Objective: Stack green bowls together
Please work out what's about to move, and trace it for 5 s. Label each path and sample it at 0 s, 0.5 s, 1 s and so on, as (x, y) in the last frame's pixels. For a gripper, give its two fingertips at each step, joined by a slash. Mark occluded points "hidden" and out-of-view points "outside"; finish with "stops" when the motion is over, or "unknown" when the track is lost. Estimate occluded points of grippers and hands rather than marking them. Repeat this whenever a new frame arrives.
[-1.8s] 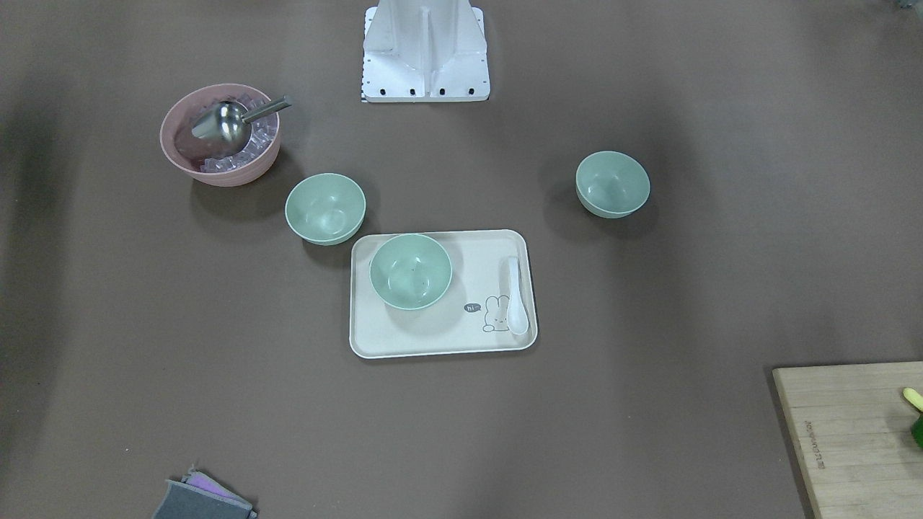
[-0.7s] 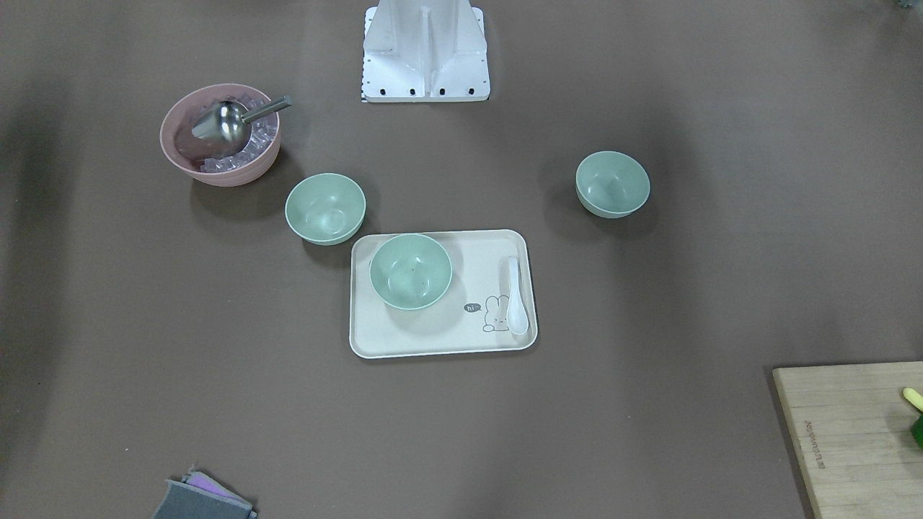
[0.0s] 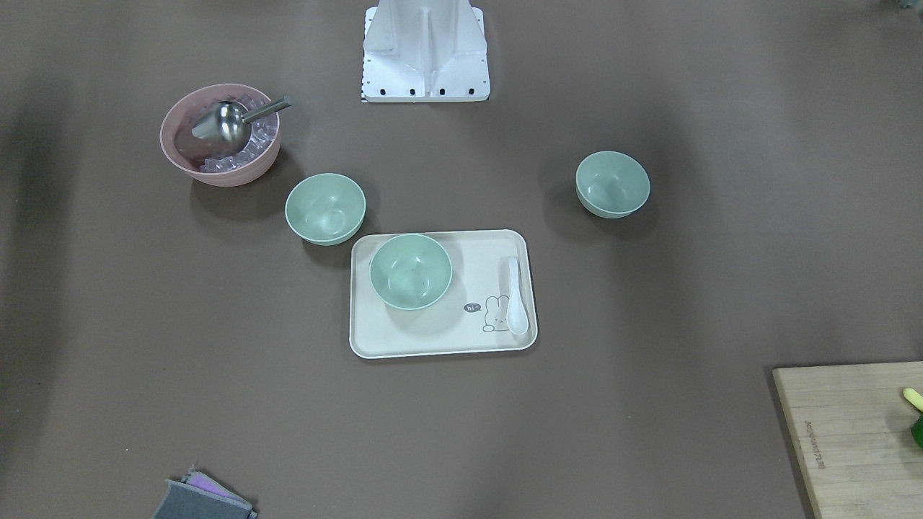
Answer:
robot's left gripper: outside outside outside outside outside outside/(901, 230) (779, 250)/(733, 244) (684, 229)/(643, 221) (663, 209)/(625, 201) (654, 186)/(622, 177) (640, 182)/(624, 177)

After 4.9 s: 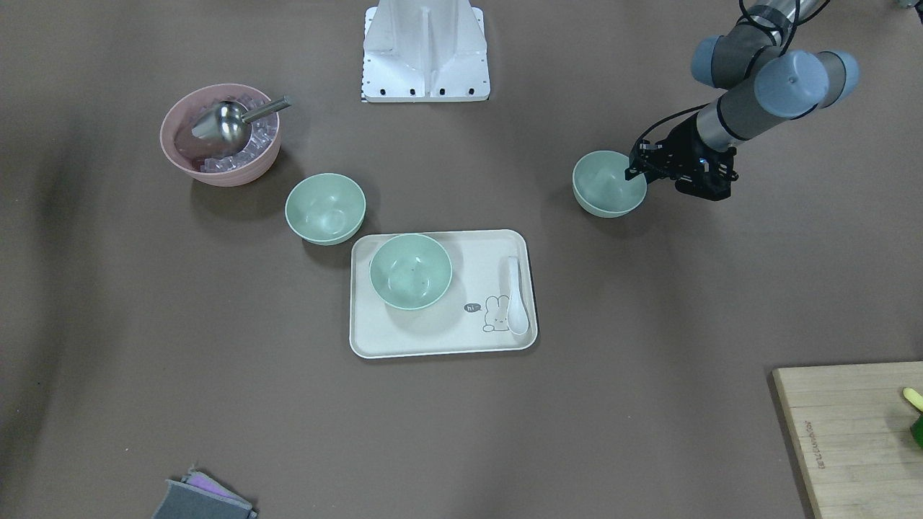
green bowl: (609, 183) (612, 177) (616, 172) (621, 170) (629, 182) (636, 188) (643, 194) (652, 196) (662, 195) stops
robot's left gripper: (640, 181)/(623, 177) (640, 185)/(626, 182) (635, 186)/(631, 185) (653, 176)/(651, 176) (658, 189)/(656, 189) (664, 194)/(662, 194) (670, 198)/(669, 198) (682, 198)/(681, 198) (691, 199)/(689, 199) stops
robot's right gripper: outside outside outside (11, 234)/outside (163, 210)/(112, 244) (266, 208)/(227, 251) (303, 211)/(267, 252) (309, 220)/(277, 256) (303, 234)/(292, 245) (304, 235)/(304, 235) (301, 239)/(295, 245)

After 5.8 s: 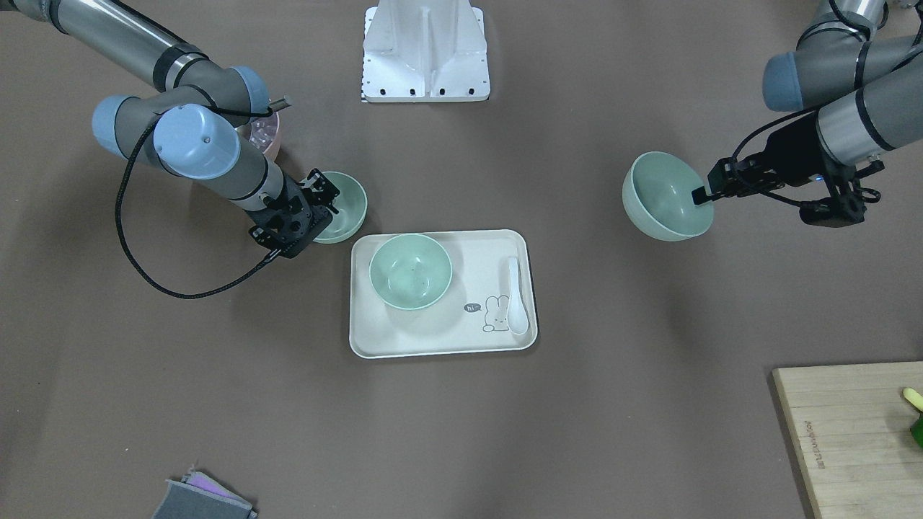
green bowl: (668, 196) (666, 197) (658, 199) (570, 217) (483, 235) (421, 247) (414, 250) (411, 255) (412, 261) stops
green bowl: (327, 208) (330, 202) (329, 197) (287, 212) (246, 227) (218, 237) (218, 238) (231, 238) (251, 237) (271, 236) (331, 246)
robot's left gripper: (694, 200)/(692, 200) (695, 201)/(693, 201) (688, 204)/(686, 204) (593, 229)/(591, 229) (490, 244)/(488, 244) (455, 246)/(453, 246) (447, 250)/(445, 250) (447, 255)/(444, 255) (469, 266)/(435, 264) (549, 273)/(502, 276) (650, 269)/(608, 269)
robot's right gripper: (332, 209)/(299, 241) (320, 229)/(314, 234) (298, 221)/(297, 223) (246, 227)/(244, 229) (187, 248)/(184, 249) (174, 254)/(171, 255) (174, 254)/(171, 255) (174, 254)/(172, 255) (178, 253)/(175, 255) (228, 245)/(225, 246) (293, 258)/(290, 258)

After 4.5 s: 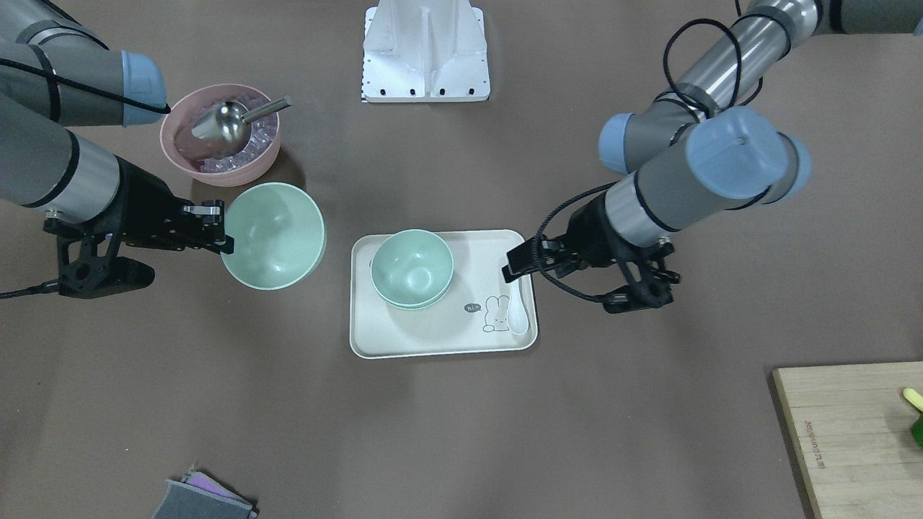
green bowl: (273, 236) (336, 247) (380, 254) (388, 254) (397, 255) (404, 257) (408, 261) stops
robot's left gripper: (556, 273)/(510, 276) (655, 269)/(612, 269) (669, 270)/(627, 269) (668, 271)/(628, 271) (668, 272)/(627, 272) (667, 272)/(626, 272) (667, 272)/(626, 273) (698, 286)/(658, 289) (844, 319)/(803, 322) outside outside
robot's right gripper: (231, 245)/(229, 246) (298, 259)/(295, 259) (350, 254)/(348, 255) (366, 248)/(364, 248) (364, 258)/(361, 258) (363, 264)/(360, 264) (378, 263)/(337, 271) (320, 277)/(270, 282) (139, 342)/(83, 338) outside outside

